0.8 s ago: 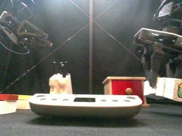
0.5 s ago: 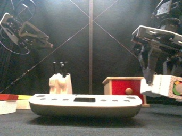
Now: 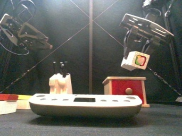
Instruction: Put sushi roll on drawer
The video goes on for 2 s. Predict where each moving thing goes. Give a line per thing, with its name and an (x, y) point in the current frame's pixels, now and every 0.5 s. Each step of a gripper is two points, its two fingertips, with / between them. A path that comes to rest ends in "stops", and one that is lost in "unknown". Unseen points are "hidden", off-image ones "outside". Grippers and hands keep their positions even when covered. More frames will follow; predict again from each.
toy sushi roll: (135, 61) (129, 59) (125, 65) (122, 71) (122, 73)
right gripper: (125, 59)/(141, 60) (121, 57)/(133, 58) (119, 64)/(129, 65) (116, 69)/(126, 70) (116, 72)/(127, 73)

